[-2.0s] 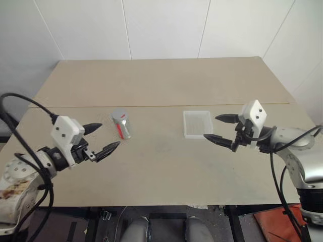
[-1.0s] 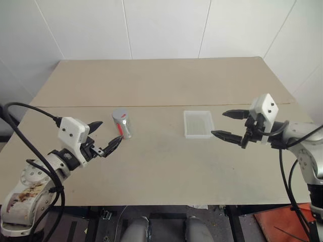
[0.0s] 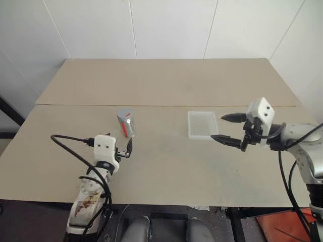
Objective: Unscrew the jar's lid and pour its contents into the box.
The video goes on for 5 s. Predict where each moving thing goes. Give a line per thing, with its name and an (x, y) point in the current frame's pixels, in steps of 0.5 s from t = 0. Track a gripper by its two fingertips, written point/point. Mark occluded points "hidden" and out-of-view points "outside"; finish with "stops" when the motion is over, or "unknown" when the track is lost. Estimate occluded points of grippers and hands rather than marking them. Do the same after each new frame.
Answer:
silver jar with red stripe: (127, 125) (127, 125) (127, 124) (129, 124) (130, 124) (131, 112) (152, 116) stops
gray lid with red mark: (124, 113) (124, 113) (125, 113) (127, 113) (129, 112) (128, 95) (150, 101) (151, 100) (150, 101) stops
left gripper: (110, 133)/(132, 138) (115, 125)/(135, 129) (118, 120)/(137, 124) (120, 117)/(137, 120) (123, 114)/(137, 116) (137, 102)/(146, 110) (160, 110)/(166, 120) (161, 109)/(167, 119) (160, 111)/(165, 120) stops
right gripper: (221, 117)/(210, 136) (217, 123)/(209, 143) (216, 124)/(209, 145) (217, 123)/(210, 145) (217, 123)/(210, 145) (173, 85)/(163, 106) (147, 88)/(135, 105) (144, 90)/(136, 108) (143, 91)/(134, 106) (144, 93)/(135, 112) (145, 96)/(136, 119)

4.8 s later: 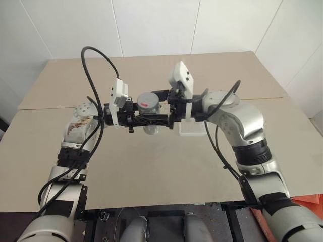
silver jar with red stripe: (150, 115) (151, 119) (152, 123) (149, 122) (143, 119) (139, 116) (136, 117) (132, 120) (136, 120) (138, 120) (134, 121)
gray lid with red mark: (148, 100) (149, 104) (151, 108) (148, 108) (140, 104) (136, 101) (134, 103) (129, 105) (134, 105) (135, 104) (132, 106)
left gripper: (159, 110)/(164, 120) (160, 114)/(164, 124) (161, 118)/(165, 129) (158, 117)/(163, 128) (151, 113)/(156, 123) (147, 110)/(153, 119) (144, 111)/(150, 120) (140, 113)/(146, 123) (145, 113)/(151, 123) (146, 113)/(152, 123) (143, 114)/(148, 123)
right gripper: (145, 94)/(134, 118) (144, 98)/(138, 120) (142, 103)/(142, 121) (141, 99)/(142, 118) (141, 90)/(135, 110) (136, 89)/(126, 109) (136, 93)/(127, 113) (143, 92)/(135, 111) (133, 90)/(125, 111) (129, 90)/(120, 111) (138, 89)/(130, 108)

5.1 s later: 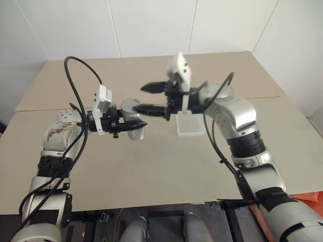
gray lid with red mark: (131, 106) (131, 107) (135, 101) (135, 101) (133, 102) (132, 102) (133, 102) (133, 102) (133, 102) (151, 101) (198, 97)
right gripper: (140, 89)/(132, 108) (161, 83)/(151, 99) (131, 88)/(121, 109) (131, 88)/(122, 109) (141, 89)/(133, 108) (149, 90)/(141, 110) (139, 89)/(131, 111) (132, 90)/(124, 111) (130, 93)/(123, 110) (148, 93)/(141, 107) (197, 91)/(187, 100)

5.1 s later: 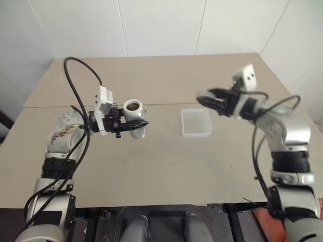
silver jar with red stripe: (135, 119) (141, 109) (161, 75) (193, 81) (195, 85) (172, 82) (143, 96) (140, 116) stops
gray lid with red mark: (207, 97) (221, 133) (229, 135) (233, 136) (234, 135) (232, 135) (227, 132) stops
small brown nut: hidden hidden hidden hidden (199, 127) (197, 127) (192, 126) stops
left gripper: (143, 113)/(149, 123) (147, 103)/(155, 112) (161, 67)/(168, 77) (202, 83)/(207, 85) (203, 85)/(208, 87) (175, 80)/(182, 75) (137, 89)/(151, 92) (134, 108)/(150, 111) (129, 115)/(149, 122) (118, 125)/(133, 142) (103, 119)/(116, 141)
right gripper: (206, 91)/(196, 99) (221, 127)/(209, 133) (229, 108)/(217, 115) (230, 116)/(220, 124) (236, 117)/(225, 124) (231, 113)/(221, 119) (223, 110)/(213, 119) (215, 109)/(205, 120) (215, 111)/(206, 122) (219, 118)/(209, 130) (224, 117)/(215, 132)

